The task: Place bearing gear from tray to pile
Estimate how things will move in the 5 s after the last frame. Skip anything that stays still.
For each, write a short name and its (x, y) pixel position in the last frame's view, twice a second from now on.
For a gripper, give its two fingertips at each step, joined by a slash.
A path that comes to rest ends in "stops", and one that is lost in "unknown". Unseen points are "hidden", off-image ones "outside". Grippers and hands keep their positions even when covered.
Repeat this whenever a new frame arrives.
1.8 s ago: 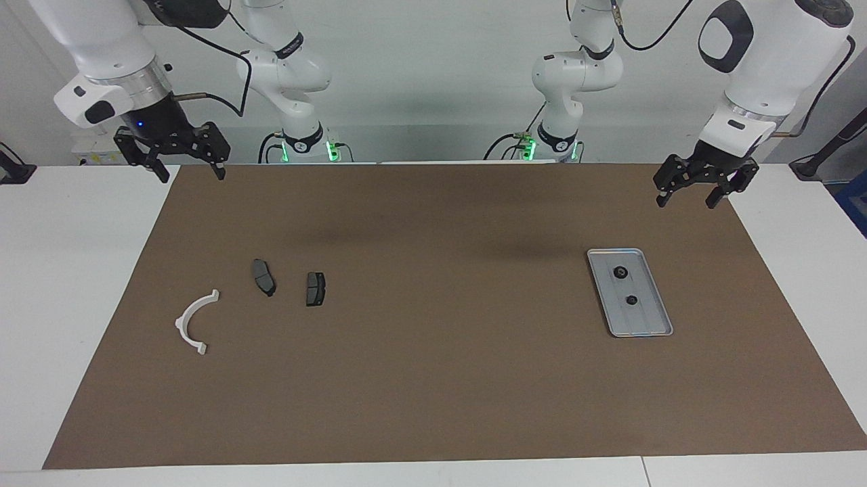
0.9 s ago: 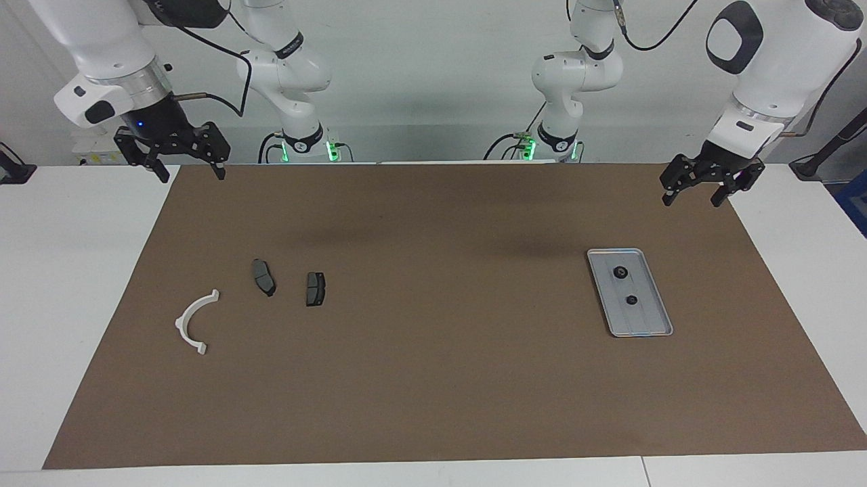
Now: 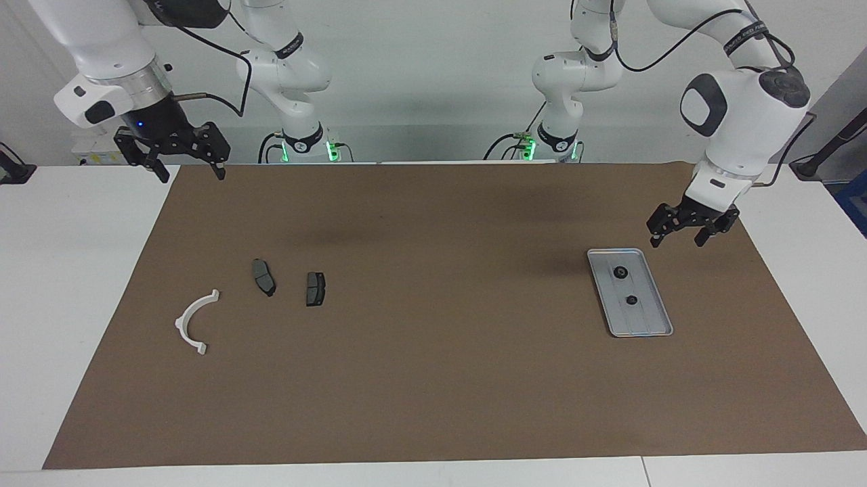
larger black bearing gear: (620, 272) (620, 272) (620, 272) (620, 272) (620, 272) (620, 272) (620, 272) (574, 273) (513, 279) (474, 288) (461, 285)
robot's left gripper: (657, 244)/(698, 242) (644, 263)/(674, 261) (624, 277)/(647, 277) (616, 279)/(638, 278) (613, 277)/(634, 276) (613, 277)/(631, 276) (616, 276)/(628, 275) (601, 280)/(614, 278) (502, 278)/(515, 276) (468, 296)/(482, 295) (454, 288)/(467, 287)
robot's right gripper: (168, 179)/(220, 176) (170, 183)/(222, 178) (172, 187)/(223, 182) (177, 195)/(228, 190) (200, 211)/(249, 205) (240, 227)/(287, 224) (273, 241)/(318, 241) (282, 251)/(327, 254) (290, 251)/(334, 255) stops

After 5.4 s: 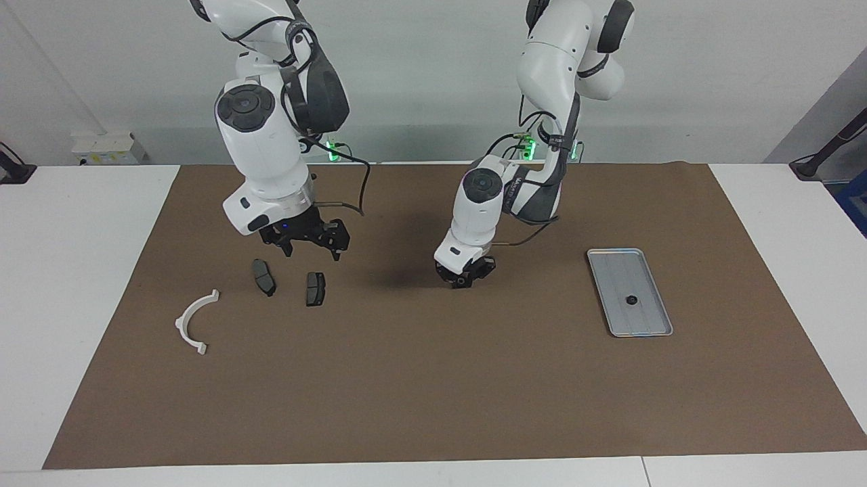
robot's left gripper: (454, 287)/(467, 286) (447, 287)/(472, 284) (485, 288)/(521, 280) (590, 291)/(627, 287) (624, 293)/(655, 291) (620, 298)/(646, 296) (624, 301)/(649, 299) (622, 301)/(644, 299) (622, 301)/(644, 299) (624, 303)/(642, 301) (625, 303)/(634, 302)
robot's right gripper: (291, 253)/(334, 257) (291, 253)/(334, 257) (315, 250)/(358, 257) (385, 255)/(425, 268) (432, 265)/(469, 278) (436, 277)/(470, 291) (444, 275)/(477, 288) stops

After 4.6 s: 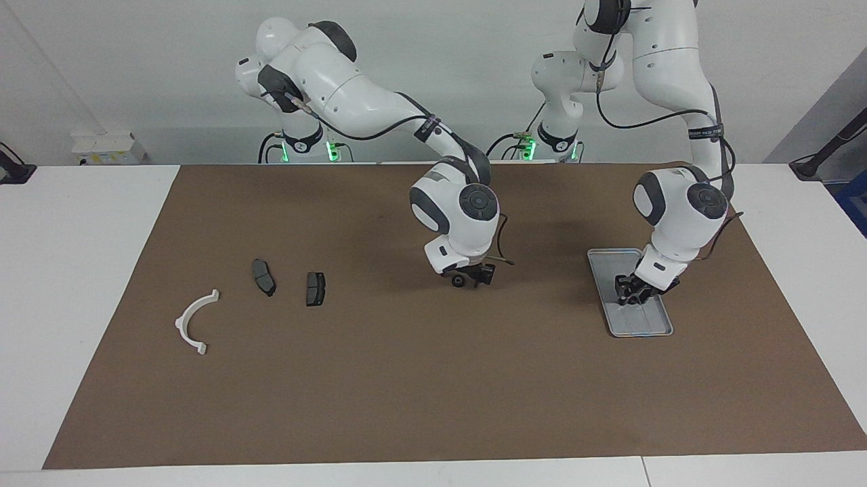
larger black bearing gear: (458, 281) (458, 281) (458, 281) (457, 281) (427, 291) (367, 303) (302, 306) (245, 316) (232, 336) (245, 348) (254, 358)
smaller black bearing gear: (631, 299) (631, 299) (631, 284) (614, 276) (578, 277) (519, 281) (469, 287) stops
robot's left gripper: (624, 303)/(641, 301) (625, 301)/(634, 301) (637, 283)/(646, 282) (616, 278)/(625, 277) (584, 277)/(592, 275) (516, 280)/(525, 278) (464, 294)/(473, 292) (468, 296)/(476, 293) (466, 296)/(474, 293) (463, 297)/(487, 290) (536, 287)/(570, 272)
robot's right gripper: (444, 275)/(474, 286) (446, 279)/(471, 286) (449, 281)/(467, 286) (450, 281)/(463, 284) (424, 290)/(438, 292) (366, 308)/(382, 308) (278, 306)/(297, 302) (210, 322)/(229, 317) (229, 342)/(245, 338) (240, 356)/(257, 353) (249, 364)/(264, 361)

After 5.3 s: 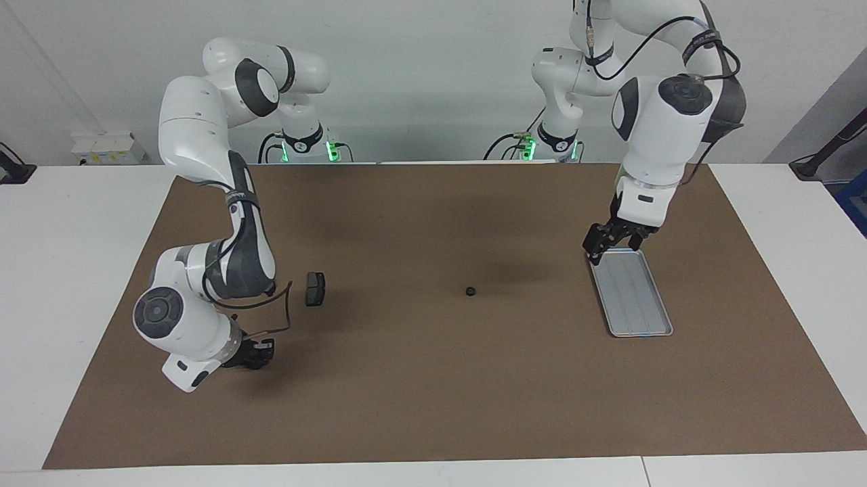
robot's left gripper: (597, 262)/(633, 248) (652, 222)/(691, 212) (668, 216)/(707, 206) (664, 215)/(703, 205) (653, 208)/(691, 200) (643, 207)/(684, 202) stops
robot's right gripper: (249, 363)/(265, 361) (243, 363)/(276, 359) (294, 315)/(337, 316) (387, 278)/(427, 289) (442, 274)/(478, 288) (450, 286)/(484, 300) (454, 285)/(487, 298) (457, 289)/(485, 299) (460, 291)/(481, 299) (465, 294)/(474, 297) (457, 295)/(466, 298)

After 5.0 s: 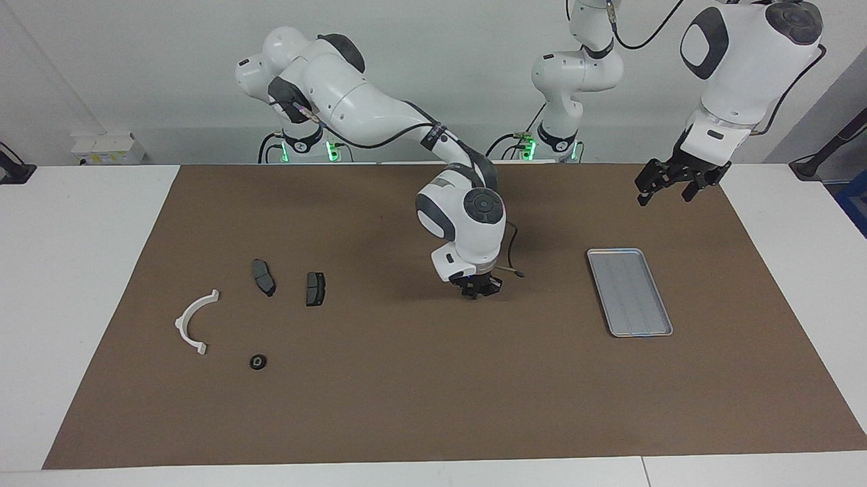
smaller black bearing gear: (470, 291) (412, 294) (332, 301) (305, 325) (305, 342) (306, 349) stops
robot's right gripper: (458, 295)/(467, 298) (404, 294)/(414, 296) (328, 303)/(340, 303) (297, 333)/(308, 332) (301, 347)/(312, 346) (301, 353)/(311, 352) (300, 355)/(311, 353) (275, 356)/(315, 352) (221, 300)/(273, 296) (176, 240)/(233, 233) (165, 192)/(221, 190)

